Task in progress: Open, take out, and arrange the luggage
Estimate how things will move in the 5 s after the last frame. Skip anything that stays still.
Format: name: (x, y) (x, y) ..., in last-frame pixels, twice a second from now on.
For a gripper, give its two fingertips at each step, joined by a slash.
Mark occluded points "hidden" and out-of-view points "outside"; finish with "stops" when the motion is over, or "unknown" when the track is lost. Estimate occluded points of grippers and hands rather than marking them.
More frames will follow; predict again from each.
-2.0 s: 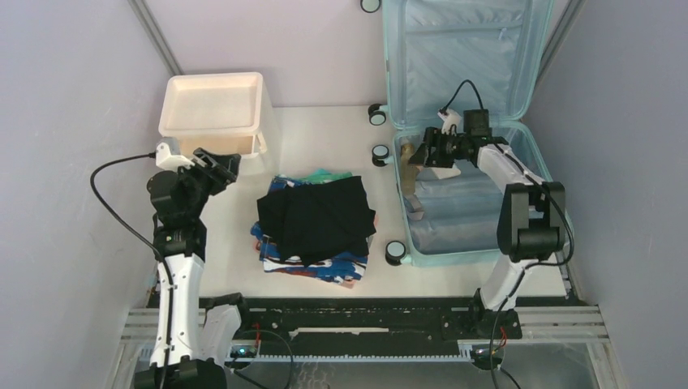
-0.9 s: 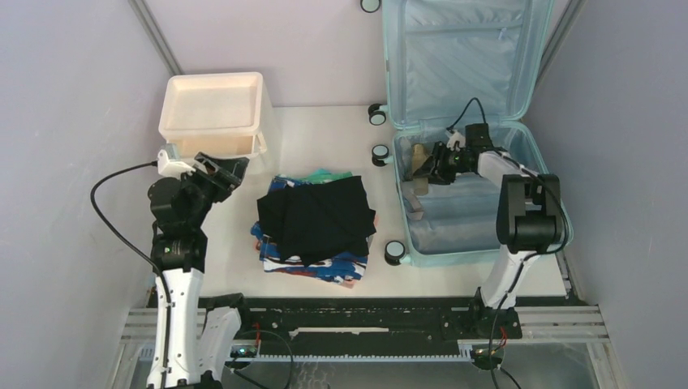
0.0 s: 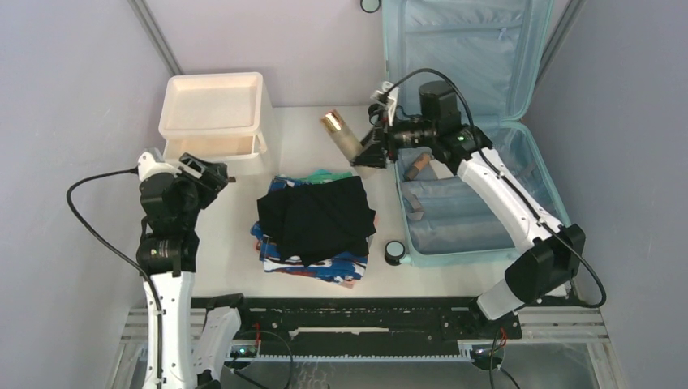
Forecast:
gold-capped cosmetic bottle: (347, 143) (272, 136) (232, 130) (221, 129) (221, 132) (218, 139) (212, 150) (213, 149) (212, 149) (214, 140) (215, 134)
cream drawer with brown tab: (213, 141) (213, 142) (211, 144) (211, 145) (211, 145) (210, 145) (210, 146) (210, 146) (210, 143) (213, 133) (214, 126)
robot's left gripper: (206, 182)/(223, 164) (202, 191)/(215, 174) (196, 217)/(211, 200) (200, 225)/(215, 208) (201, 224)/(217, 207) (202, 223)/(218, 206) (203, 223)/(219, 206) (209, 213)/(221, 202) (220, 192)/(224, 188) (214, 163)/(218, 158) (211, 159)/(211, 159)
robot's right gripper: (353, 160)/(356, 150) (280, 153)/(282, 141) (233, 141)/(236, 127) (227, 148)/(231, 135) (230, 146)/(234, 132) (229, 148)/(233, 133) (228, 149)/(234, 130) (250, 145)/(252, 125) (348, 132)/(351, 120) (389, 154)/(394, 145) (391, 154)/(397, 146)

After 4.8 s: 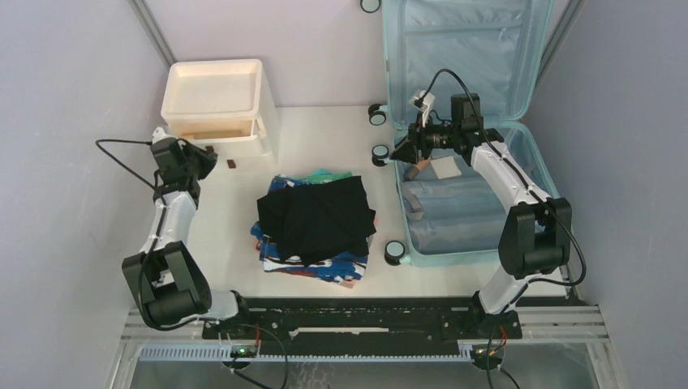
cream drawer with brown tab: (214, 127) (214, 126) (216, 103) stops
robot's left gripper: (214, 155)/(214, 155) (211, 157)/(211, 157) (209, 123)/(217, 113) (202, 119)/(212, 109) (218, 148)/(218, 147) (217, 131)/(219, 128) (220, 143)/(227, 136) (226, 152)/(234, 148) (224, 144)/(231, 141) (227, 142)/(227, 142) (227, 146)/(227, 146)

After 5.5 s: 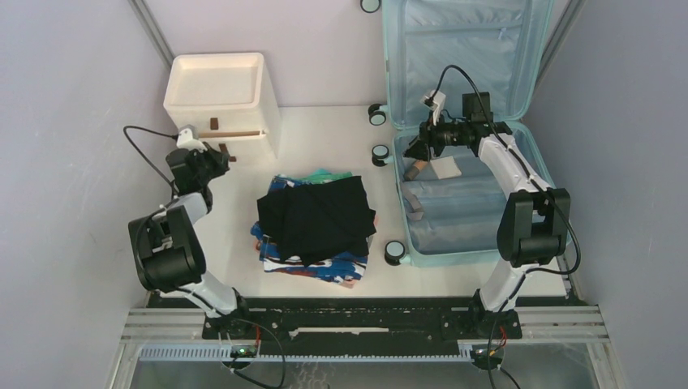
peach tube with grey cap: (417, 167) (417, 167) (417, 167) (417, 167) (417, 167) (424, 164) (429, 148) (424, 136) (410, 130) (406, 129) (347, 136)
cream drawer with brown tab: (225, 127) (229, 142) stops
robot's left gripper: (229, 154)/(229, 154) (238, 176)/(238, 176) (223, 181)/(235, 172) (194, 193)/(217, 176) (206, 191)/(225, 176) (268, 176)/(285, 172) (336, 142)/(352, 142) (386, 142)/(399, 135) (399, 150)/(409, 143) (411, 145)/(412, 144) (368, 150)/(373, 149)
robot's right gripper: (405, 153)/(411, 145) (411, 150)/(419, 148) (415, 153)/(427, 158) (411, 164)/(423, 170) (416, 167)/(419, 169) (422, 165)/(425, 168) (434, 149)/(436, 152) (418, 135)/(420, 138) (408, 131)/(411, 132) (404, 132)/(407, 133) (396, 137)/(408, 135)

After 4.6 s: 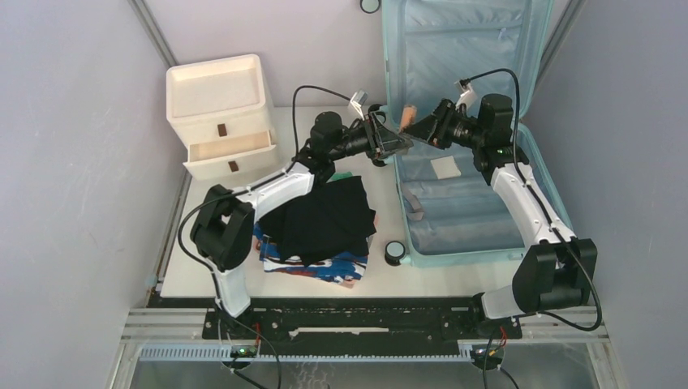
peach tube with grey cap: (405, 129) (324, 138) (275, 148) hidden hidden hidden hidden (220, 150) (220, 150) hidden hidden
cream drawer with brown tab: (229, 142) (229, 142) (229, 142) (229, 142) (229, 142) (229, 142) (229, 142) (229, 142) (229, 140) (228, 128) (227, 121)
robot's left gripper: (409, 145)/(411, 143) (333, 150)/(340, 151) (240, 168)/(247, 174) (229, 156)/(234, 162) (225, 150)/(231, 157) (221, 142)/(231, 152) (230, 156)/(233, 157) (233, 176)/(233, 176) (236, 177)/(236, 177) (230, 156)/(232, 154) (229, 151)/(232, 147)
robot's right gripper: (402, 131)/(408, 134) (397, 146)/(408, 137) (393, 166)/(401, 148) (393, 167)/(401, 150) (395, 168)/(403, 151) (396, 168)/(404, 151) (397, 168)/(405, 152) (397, 169)/(405, 154) (399, 167)/(408, 153) (402, 166)/(411, 152) (404, 164)/(414, 150)

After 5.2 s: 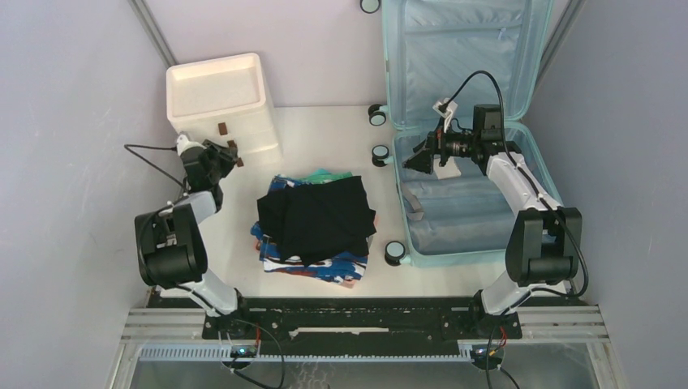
robot's left gripper: (229, 156)/(234, 150) (230, 171)/(253, 165) (222, 166)/(251, 166) (233, 163)/(253, 166) (230, 167)/(245, 166) (209, 163)/(229, 148) (238, 173)/(240, 161) (240, 166)/(239, 155) (240, 164)/(239, 155) (241, 163)/(239, 154) (239, 154)/(239, 153)
robot's right gripper: (404, 163)/(414, 150) (404, 161)/(414, 148) (406, 158)/(416, 145) (406, 155)/(416, 142) (412, 153)/(423, 141) stops

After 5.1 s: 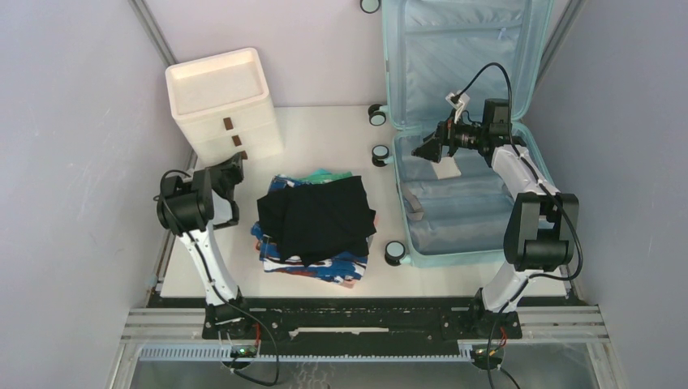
small white square box: (445, 168) (445, 168) (445, 168) (445, 168) (445, 168) (444, 162) (441, 153) (439, 144) (407, 137) (383, 128) (382, 119)
cream drawer with brown tab: (238, 133) (239, 138) (243, 156) stops
robot's left gripper: (239, 153)/(239, 153) (239, 159)/(239, 159) (244, 177)/(243, 177) (239, 182)/(236, 166) (214, 203)/(225, 179) (192, 197)/(208, 173) (226, 158)/(244, 141) (293, 131)/(312, 121) (343, 121)/(358, 110) (367, 122)/(379, 114) (377, 120)/(377, 120)
robot's right gripper: (414, 151)/(425, 140) (415, 151)/(426, 140) (417, 155)/(429, 143) (430, 163)/(448, 151) (437, 176)/(459, 168) (437, 173)/(458, 167) (436, 174)/(455, 169) (434, 151)/(451, 145) (409, 145)/(420, 134) (381, 141)/(389, 125) (377, 133)/(387, 116)

